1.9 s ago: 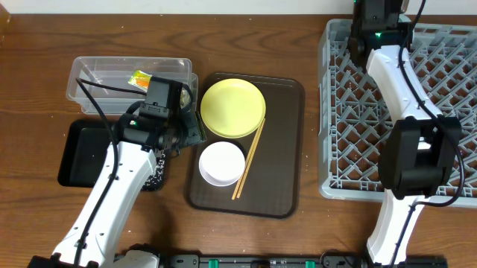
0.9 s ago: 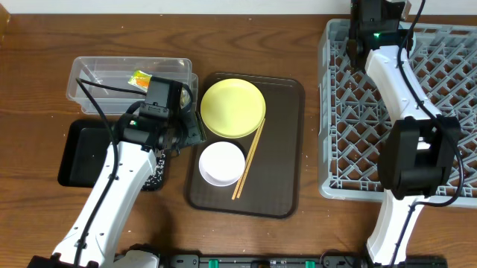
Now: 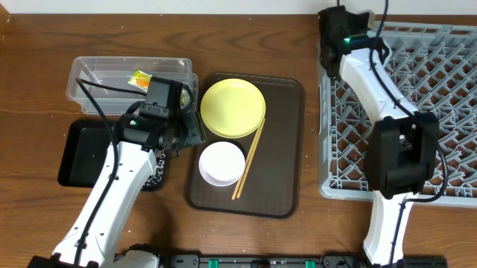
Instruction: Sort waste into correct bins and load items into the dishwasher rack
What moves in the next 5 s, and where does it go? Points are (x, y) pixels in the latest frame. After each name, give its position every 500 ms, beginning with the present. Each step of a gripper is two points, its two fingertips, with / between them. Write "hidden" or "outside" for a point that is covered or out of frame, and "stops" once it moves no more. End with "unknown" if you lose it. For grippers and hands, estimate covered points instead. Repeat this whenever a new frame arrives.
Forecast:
pale pink bowl: (222, 164) (222, 164) (222, 164) (222, 164) (224, 163) (236, 141) (294, 77) (393, 35) hidden (452, 71) (441, 62)
robot's left gripper: (185, 132)/(204, 127) (179, 140)/(199, 135) (138, 160)/(161, 145) (127, 163)/(149, 144) stops
robot's right gripper: (370, 54)/(388, 52) (330, 54)/(358, 50) (262, 95)/(283, 87) (236, 146)/(254, 135) (239, 157)/(245, 153) (251, 135)/(251, 135) (318, 62)/(318, 62) (430, 33)/(430, 33) outside (465, 72)/(465, 72) (449, 67)/(449, 67)

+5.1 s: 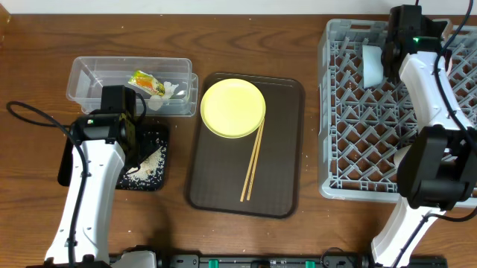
pale pink bowl: (438, 60) (446, 65) (432, 65) hidden hidden (403, 90) stops
wooden chopstick: (256, 159) (256, 159) (256, 159) (256, 159) (256, 159) (256, 159) (256, 159) (258, 160) (278, 153) (309, 141) (339, 129)
robot's right gripper: (448, 67)/(448, 67) (457, 65)/(457, 65) (437, 67)/(438, 67) (395, 79)/(413, 80) (331, 61)/(357, 61) (265, 125)/(286, 120) (251, 156)/(271, 153) (256, 168)/(276, 167) (268, 170)/(273, 170) (279, 163)/(279, 163) (338, 126)/(338, 126)

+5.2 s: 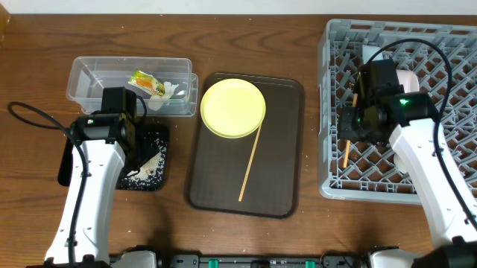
wooden chopstick: (250, 161) (250, 161) (250, 161) (250, 161) (255, 161) (279, 152) (317, 118) (332, 129) (338, 133) stops
robot's right gripper: (350, 130)/(350, 130) (340, 128)/(354, 129) (316, 109)/(332, 110) (254, 136)/(274, 131) (251, 169)/(263, 167) (277, 160)/(277, 160) (325, 120)/(325, 120) (340, 128)/(349, 128) (318, 90)/(336, 91) (268, 98)/(288, 95) (259, 116)/(268, 116)

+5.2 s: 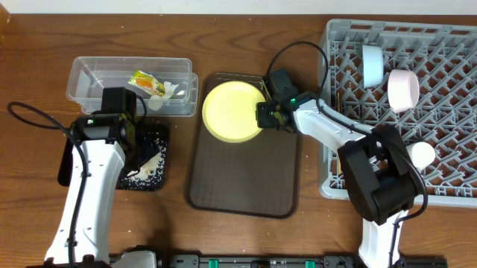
yellow plate: (235, 112) (279, 77) (315, 61) (340, 71) (353, 77) stops
robot's left gripper: (127, 168)/(150, 149) (127, 168)/(150, 149) (127, 168)/(150, 149) (127, 167)/(150, 149) (127, 167)/(150, 149) (127, 168)/(150, 149) (143, 164)/(174, 152) (149, 177)/(182, 169) (138, 175)/(174, 170) stops
robot's right gripper: (263, 117)/(266, 117) (300, 78)/(300, 78) (391, 54)/(391, 54) (386, 66)/(386, 66) (350, 71)/(372, 68) (335, 89)/(371, 88) (335, 114)/(374, 119) (337, 134)/(375, 138) (350, 169)/(392, 169) (351, 181)/(394, 180) (360, 173)/(407, 170)

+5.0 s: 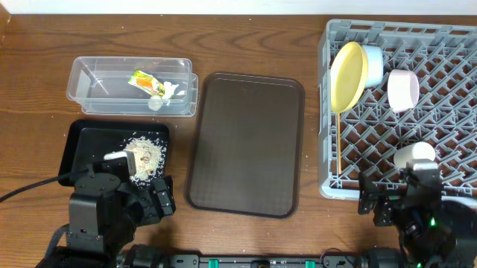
robot's left gripper: (136, 177)/(173, 173) (136, 177)/(173, 173) (136, 177)/(173, 173) (136, 177)/(173, 173) (136, 177)/(173, 173) (136, 177)/(173, 173) (136, 177)/(173, 173) (136, 177)/(173, 173) (136, 178)/(172, 173) (125, 162)/(164, 163) (132, 149)/(169, 151)
robot's right gripper: (360, 173)/(407, 170) (357, 163)/(403, 159) (347, 154)/(388, 151) (347, 154)/(388, 151) (344, 155)/(384, 152) (343, 156)/(382, 153) (347, 153)/(388, 150) stops

